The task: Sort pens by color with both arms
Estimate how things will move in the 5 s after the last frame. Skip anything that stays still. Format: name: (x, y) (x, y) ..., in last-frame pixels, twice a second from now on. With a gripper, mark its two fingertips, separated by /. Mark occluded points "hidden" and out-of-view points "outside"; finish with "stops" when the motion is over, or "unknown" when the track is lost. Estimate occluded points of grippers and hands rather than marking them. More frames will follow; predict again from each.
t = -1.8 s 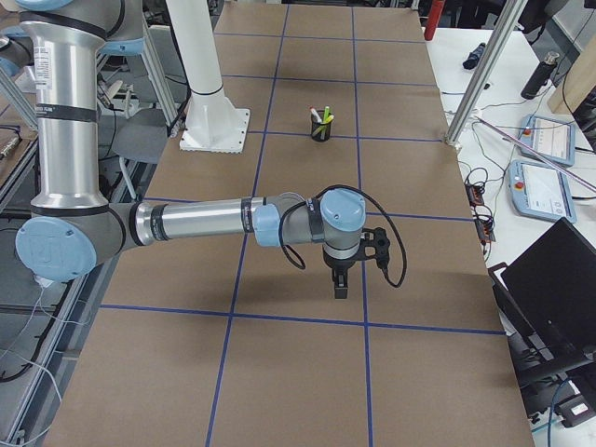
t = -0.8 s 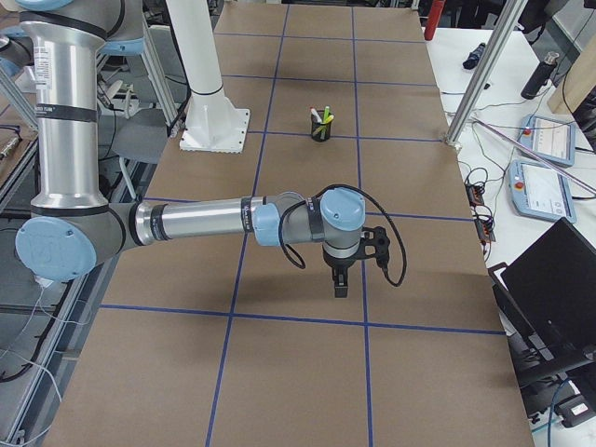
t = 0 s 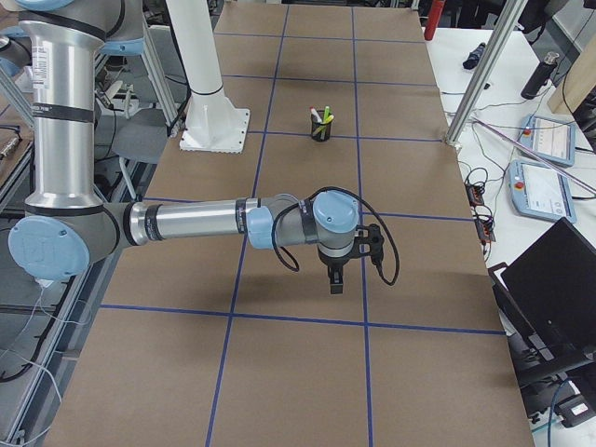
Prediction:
robot's right gripper: (332, 251)/(334, 284) (332, 223)/(335, 253) (334, 190)/(336, 217) (337, 147)/(337, 171) (323, 123)/(320, 145) (316, 113)/(312, 133) (317, 114)/(313, 131) (317, 116)/(315, 131) (318, 117)/(316, 129) (320, 114)/(319, 127) (321, 117)/(320, 122)

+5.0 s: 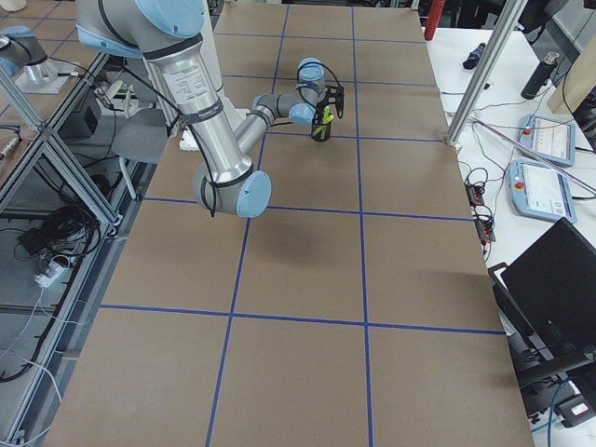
blue pen: hidden hidden hidden (365, 106) (386, 124) (406, 143) (410, 155) (402, 160) (396, 164) stops
robot's left gripper: outside outside outside outside/(338, 8) (347, 18)/(350, 23) (343, 42)/(351, 46) (335, 58)/(345, 62) (330, 77)/(341, 83) (327, 90)/(337, 97) (327, 97)/(335, 103) (328, 103)/(331, 105)
robot's right gripper: (321, 117)/(321, 122) (325, 113)/(325, 117) (345, 95)/(344, 100) (372, 97)/(372, 101) (398, 116)/(399, 120) (415, 136)/(416, 140) (404, 147)/(405, 150) (399, 148)/(399, 151) (395, 142)/(396, 152) (389, 134)/(393, 150) (390, 137)/(395, 155)

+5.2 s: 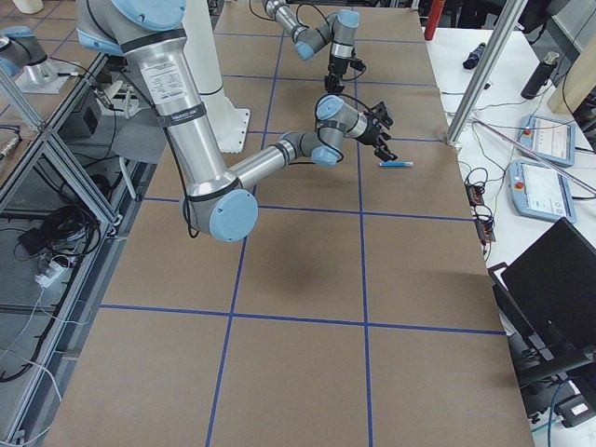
white marker with red cap: hidden (339, 84) (354, 88) (376, 96) (399, 103) (398, 115) (394, 128) (391, 140) (389, 145) (387, 151) (386, 153)
robot's left gripper: (328, 104)/(330, 105) (333, 92)/(335, 93) (358, 62)/(360, 62) (379, 64)/(381, 64) (391, 88)/(393, 89) (392, 111)/(394, 112) (386, 123)/(388, 125) (381, 128)/(383, 130) (379, 119)/(387, 126) (383, 86)/(391, 91) (376, 49)/(381, 53)
robot's right gripper: (390, 139)/(396, 158) (389, 141)/(396, 160) (383, 148)/(389, 169) (367, 162)/(371, 187) (359, 157)/(360, 183) (359, 134)/(356, 160) (355, 127)/(351, 152) (355, 124)/(350, 149) (355, 123)/(350, 148) (353, 114)/(348, 137) (341, 99)/(338, 120)

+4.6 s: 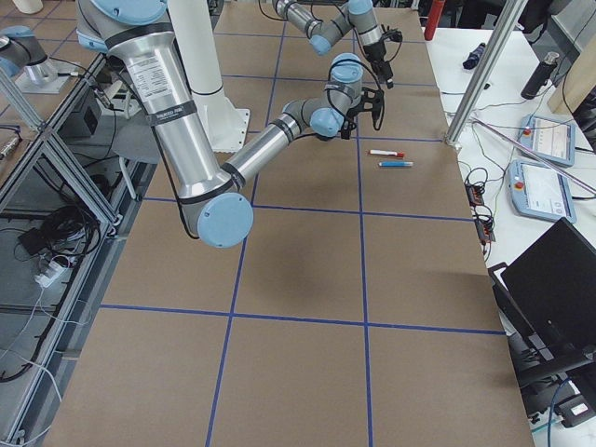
green highlighter: hidden hidden (328, 124) (328, 124) (328, 124) (328, 124) (328, 124) (328, 123) (335, 118) (351, 106) (367, 94)
robot's left gripper: (382, 73)/(389, 78) (374, 44)/(379, 48) (369, 38)/(373, 42) stops
robot's right gripper: (350, 108)/(346, 131) (339, 98)/(336, 118) (335, 106)/(334, 122) (334, 113)/(336, 124) (335, 110)/(338, 119) (336, 112)/(338, 121) (338, 112)/(340, 120) (338, 113)/(339, 117) (338, 114)/(339, 116) (347, 100)/(348, 104) (368, 79)/(369, 82)

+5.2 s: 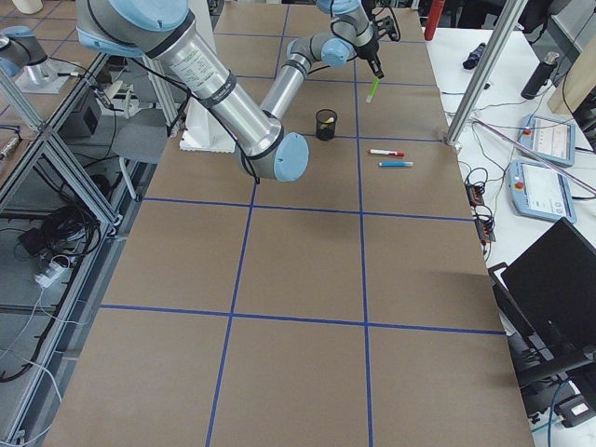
green highlighter: (372, 89) (394, 98) (413, 106) (408, 114) (404, 123) (398, 129) (391, 133) (383, 137) stops
robot's left gripper: (369, 38)/(373, 42) (367, 36)/(370, 39) (364, 35)/(368, 38) (363, 35)/(367, 38) (363, 34)/(367, 38) (363, 34)/(367, 38) (363, 34)/(367, 38) (361, 37)/(367, 40) (355, 47)/(364, 52) (339, 71)/(349, 81) (337, 102)/(347, 117)
robot's right gripper: (379, 75)/(380, 78) (408, 82)/(409, 86) (413, 93)/(414, 96) (405, 105)/(406, 108) (401, 111)/(402, 113) (399, 112)/(400, 115) (382, 107)/(387, 118) (372, 108)/(379, 123) (371, 128)/(379, 146) (373, 152)/(379, 173) (374, 168)/(380, 190)

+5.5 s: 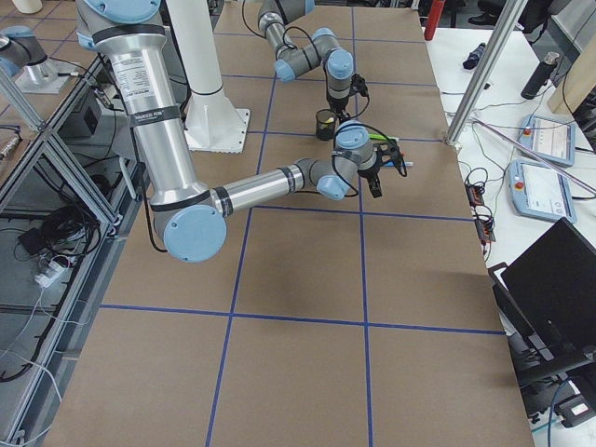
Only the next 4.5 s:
yellow highlighter: (327, 125) (327, 125) (327, 125) (327, 125) (327, 124) (327, 122) (327, 120) (337, 113) (359, 101) (381, 88)
robot's left gripper: (333, 111)/(342, 126) (332, 113)/(337, 123) (333, 117)/(335, 120) (332, 116)/(335, 121) (329, 115)/(334, 125) (328, 118)/(331, 123) (328, 116)/(330, 120) (332, 102)/(334, 105) (348, 69)/(350, 72) (376, 72)/(378, 73)

